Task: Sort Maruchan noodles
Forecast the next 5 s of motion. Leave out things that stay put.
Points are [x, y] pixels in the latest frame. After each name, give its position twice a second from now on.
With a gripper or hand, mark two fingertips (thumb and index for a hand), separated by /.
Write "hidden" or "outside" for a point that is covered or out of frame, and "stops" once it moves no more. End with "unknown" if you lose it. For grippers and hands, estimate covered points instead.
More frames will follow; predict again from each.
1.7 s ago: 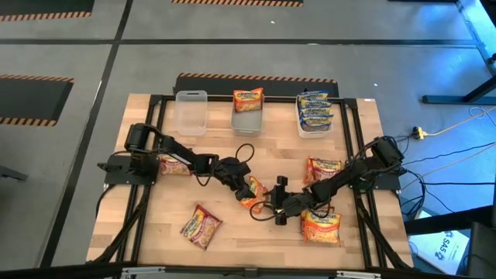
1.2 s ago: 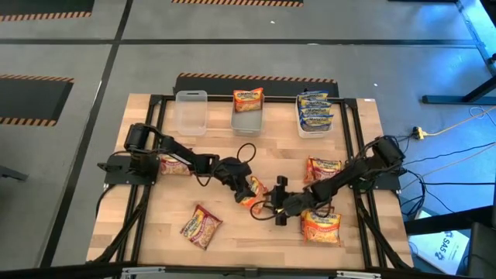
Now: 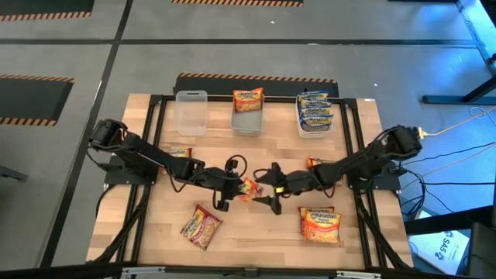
orange Maruchan noodle packet: [248, 189] [248, 189] [250, 189] [255, 183] [255, 175] [252, 171] [248, 170] [243, 170] stops
robot's left gripper: [248, 186]/[246, 193] [248, 187]/[247, 194] [244, 181]/[243, 189] [233, 176]/[233, 184] [235, 166]/[236, 177] [244, 165]/[245, 179] [246, 165]/[246, 180] [246, 168]/[246, 177] [246, 169]/[246, 177] [242, 170]/[242, 176] [241, 170]/[241, 176]
robot's right gripper: [253, 198]/[254, 182] [246, 198]/[247, 187] [248, 195]/[249, 190] [255, 186]/[255, 181] [255, 178]/[255, 173] [248, 175]/[249, 170] [246, 176]/[246, 171] [239, 175]/[240, 169] [240, 179]/[241, 166] [253, 181]/[253, 164] [242, 177]/[244, 160]

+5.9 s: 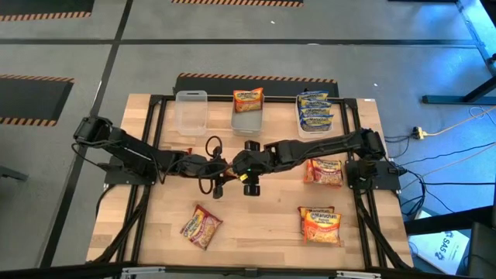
orange Maruchan noodle packet: [243, 171] [243, 171] [257, 151] hidden hidden hidden [248, 107] stops
robot's left gripper: [240, 171]/[241, 177] [240, 169]/[240, 176] [227, 167]/[227, 176] [222, 177]/[222, 185] [223, 173]/[223, 181] stops
robot's right gripper: [240, 177]/[241, 167] [241, 175]/[241, 169] [254, 153]/[255, 147] [251, 110]/[252, 105] [250, 101]/[251, 97] [248, 109]/[249, 105] [246, 112]/[247, 107] [245, 111]/[247, 101] [241, 106]/[244, 96] [256, 140]/[257, 128] [279, 188]/[281, 176]

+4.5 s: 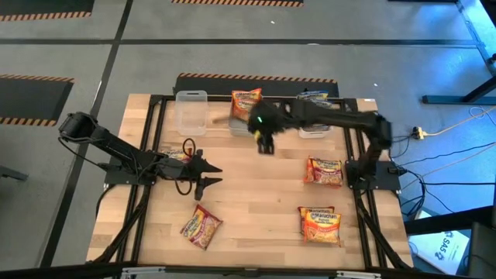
orange Maruchan noodle packet: [325, 170] [325, 170] [325, 170] [325, 170] [325, 170] [325, 170] [325, 170] [325, 170] [325, 170] [318, 172] [285, 182]
dark red Maruchan noodle packet: [322, 173] [322, 173] [322, 173] [322, 173] [322, 173] [322, 173] hidden [322, 173] [322, 173] [320, 175] [312, 182]
robot's left gripper: [223, 172]/[223, 179] [223, 173]/[223, 180] [236, 181]/[236, 189] [243, 181]/[243, 189] stops
robot's right gripper: [256, 140]/[257, 128] [279, 188]/[281, 176] [288, 201]/[290, 188] [308, 185]/[313, 173] [308, 180]/[314, 171] [287, 191]/[289, 179] [305, 189]/[307, 177] [308, 184]/[305, 173] [310, 179]/[309, 175] [303, 179]/[303, 179] [280, 178]/[280, 178]

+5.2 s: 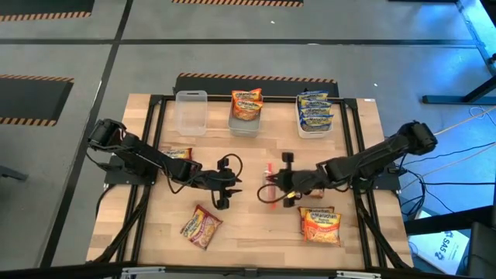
orange Maruchan noodle packet: [271, 185] [262, 172] [252, 159] [258, 185] [249, 192] [247, 194] stops
robot's left gripper: [242, 182]/[242, 190] [242, 181]/[242, 189] [241, 168]/[244, 182] [238, 174]/[240, 188] [233, 177]/[235, 191] [234, 185]/[236, 199] [236, 189]/[237, 203] [234, 190]/[235, 203] [234, 189]/[236, 202] [233, 192]/[233, 205] [232, 181]/[233, 195]
robot's right gripper: [267, 178]/[267, 178] [255, 170]/[255, 170] [252, 150]/[252, 150] [254, 173]/[254, 173] [237, 179]/[237, 178] [257, 189]/[257, 180] [257, 187]/[259, 179] [250, 193]/[255, 185] [245, 196]/[249, 191] [246, 194]/[248, 191] [249, 195]/[250, 190]

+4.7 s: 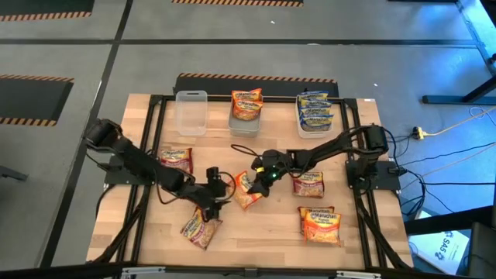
robot's left gripper: [231, 187]/[231, 201] [233, 176]/[236, 190] [243, 184]/[243, 200] [243, 188]/[243, 200] [243, 191]/[243, 197] [240, 186]/[240, 193] [242, 178]/[242, 185] [242, 179]/[242, 187] [230, 172]/[230, 186] [243, 180]/[243, 193] [244, 182]/[244, 195]
robot's right gripper: [247, 193]/[248, 190] [248, 198]/[248, 192] [247, 197]/[247, 190] [245, 198]/[244, 191] [251, 199]/[250, 188] [255, 198]/[254, 186] [245, 193]/[245, 180] [241, 188]/[241, 183] [244, 193]/[244, 188] stops

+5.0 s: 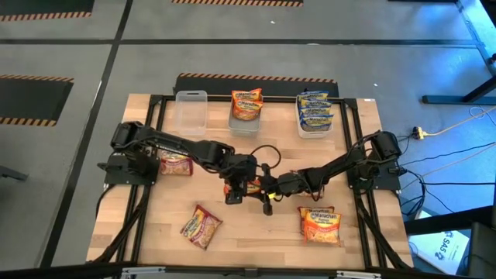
orange Maruchan noodle packet: [243, 187] [243, 186] [242, 160] [250, 118] [250, 105] [249, 106] [246, 112] [244, 117] stops
hand on the left: outside outside outside outside [209, 274]/[213, 263] [208, 273]/[214, 261] [207, 272]/[213, 260] [209, 269]/[215, 257] [215, 264]/[215, 253] [219, 263]/[216, 252] [223, 264]/[217, 253]
robot's left gripper: [244, 182]/[244, 195] [244, 184]/[244, 191] [238, 159]/[238, 166] [248, 111]/[248, 118] [248, 103]/[248, 109] [252, 104]/[252, 109] [244, 111]/[244, 116] [241, 118]/[241, 123] [242, 114]/[242, 122] [242, 107]/[242, 115] [243, 112]/[243, 120]
robot's right gripper: [244, 193]/[244, 188] [244, 194]/[244, 187] [262, 201]/[264, 186] [259, 200]/[262, 186] [259, 199]/[262, 185] [259, 197]/[263, 182] [259, 199]/[262, 184] [258, 199]/[262, 184] [258, 200]/[262, 186] stops

